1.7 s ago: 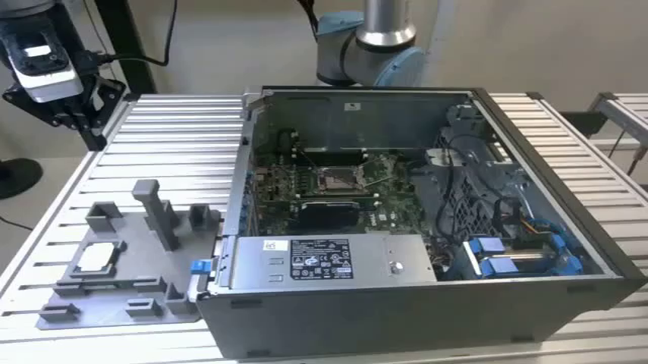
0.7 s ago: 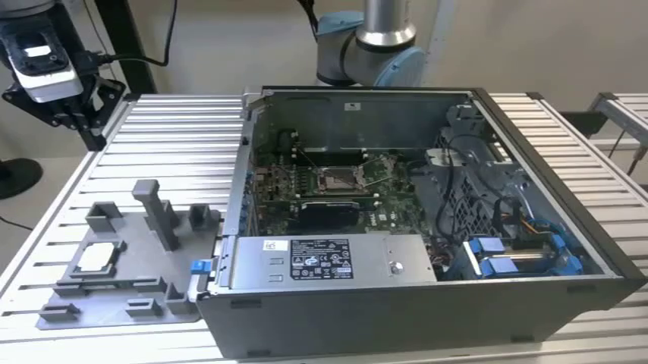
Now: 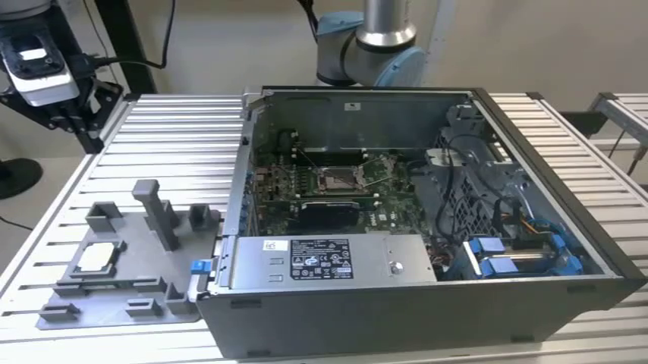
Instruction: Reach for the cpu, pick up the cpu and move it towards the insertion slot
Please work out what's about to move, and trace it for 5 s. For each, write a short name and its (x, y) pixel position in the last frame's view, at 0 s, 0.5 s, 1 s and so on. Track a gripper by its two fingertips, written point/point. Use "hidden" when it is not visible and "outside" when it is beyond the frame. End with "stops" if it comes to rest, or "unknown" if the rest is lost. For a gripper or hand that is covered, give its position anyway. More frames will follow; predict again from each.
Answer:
gripper: (94, 147)/(94, 147) (86, 152)/(86, 152) (76, 156)/(76, 156) (70, 159)/(70, 159) (68, 159)/(68, 159) (67, 159)/(67, 159) (64, 160)/(64, 160) stops

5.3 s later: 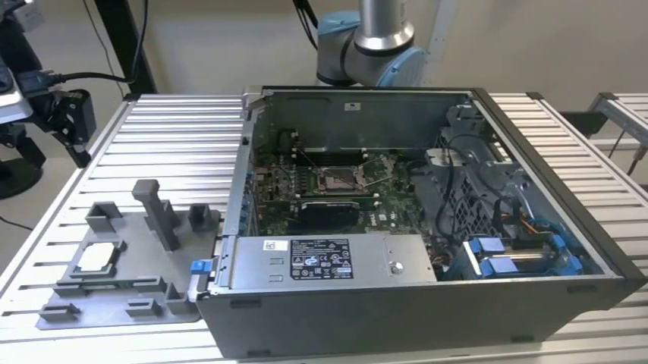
gripper: (62, 163)/(62, 163) (63, 163)/(63, 163) (63, 163)/(63, 163) (63, 164)/(63, 164) (64, 166)/(64, 166) (66, 168)/(66, 168) (67, 170)/(67, 170) (68, 172)/(68, 172) (69, 174)/(69, 174) (71, 176)/(71, 176) (72, 178)/(72, 178)

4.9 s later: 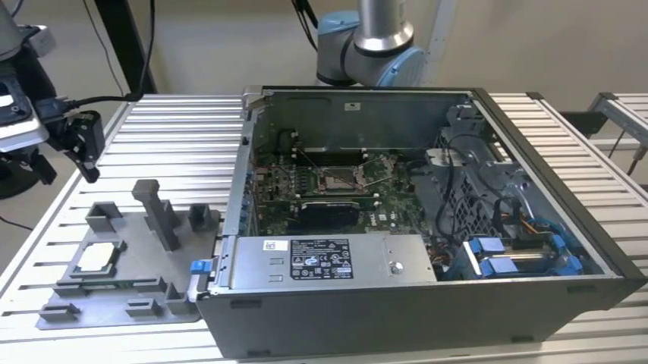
gripper: (72, 178)/(72, 178) (74, 180)/(74, 180) (75, 182)/(75, 182) (76, 183)/(76, 183) (77, 184)/(77, 184) (77, 185)/(77, 185) (78, 186)/(78, 186) (79, 187)/(79, 187) (80, 189)/(80, 189) stops

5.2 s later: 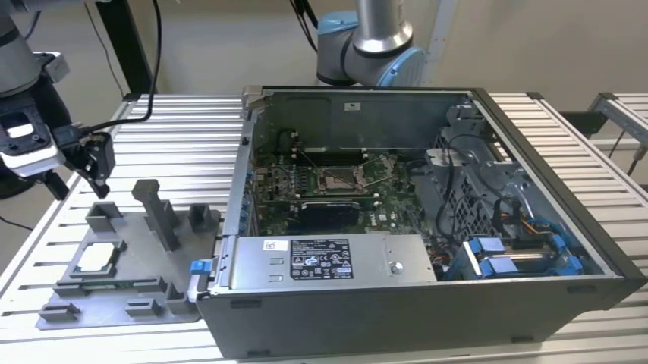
gripper: (83, 193)/(83, 193) (84, 195)/(84, 195) (85, 197)/(85, 197) (86, 199)/(86, 199) (87, 201)/(87, 201) (88, 203)/(88, 203) (89, 204)/(89, 204) (90, 206)/(90, 206) (90, 208)/(90, 208) stops

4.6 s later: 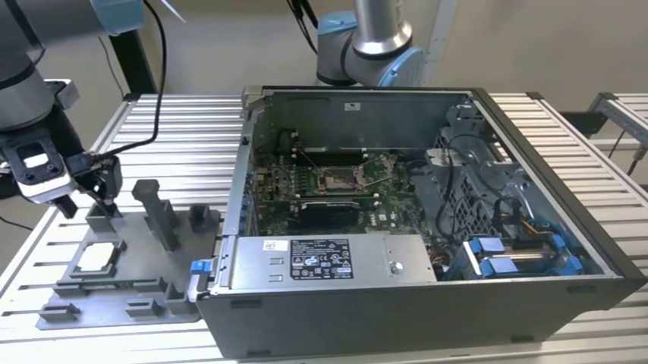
gripper: (90, 211)/(90, 211) (90, 213)/(90, 213) (90, 216)/(90, 216) (89, 221)/(89, 221) (87, 226)/(87, 226) (86, 231)/(86, 231) (85, 235)/(85, 235) stops

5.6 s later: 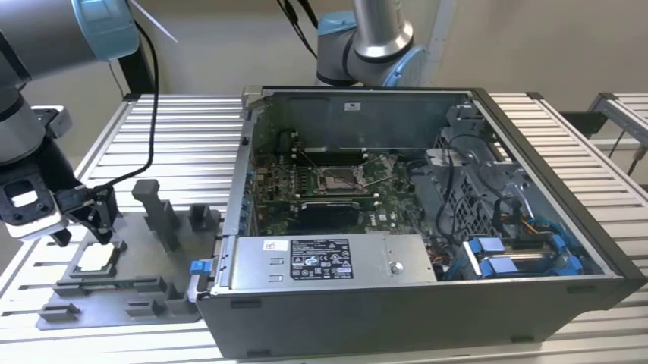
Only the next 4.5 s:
gripper: (85, 239)/(85, 239) (85, 242)/(85, 242) (84, 244)/(84, 244) (85, 246)/(85, 246) (86, 248)/(86, 248) (86, 249)/(86, 249) (86, 251)/(86, 251) stops

